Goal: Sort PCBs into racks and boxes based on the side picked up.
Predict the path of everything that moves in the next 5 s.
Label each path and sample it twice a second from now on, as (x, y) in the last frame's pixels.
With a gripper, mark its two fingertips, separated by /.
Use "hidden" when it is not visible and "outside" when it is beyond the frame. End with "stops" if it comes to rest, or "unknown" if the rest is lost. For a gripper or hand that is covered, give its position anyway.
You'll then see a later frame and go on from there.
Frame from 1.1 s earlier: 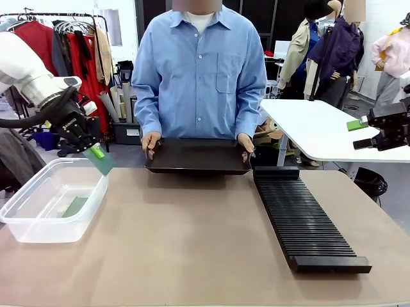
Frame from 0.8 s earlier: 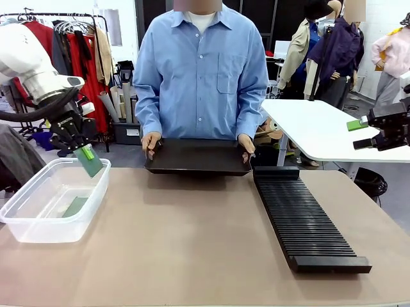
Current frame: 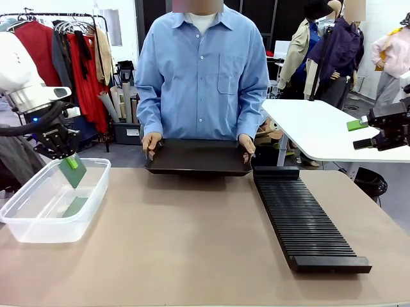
green circuit board: (72, 171) (71, 180) (72, 191) (74, 198) (75, 200) (73, 209) stops
robot's left gripper: (75, 168)/(74, 168) (73, 177)/(73, 177) (74, 189)/(73, 190) (74, 197)/(74, 198) (76, 195)/(71, 197) (79, 187)/(61, 196) (82, 175)/(55, 185) (83, 175)/(55, 184) (83, 175)/(55, 185) (84, 174)/(57, 184) (91, 139)/(72, 154)

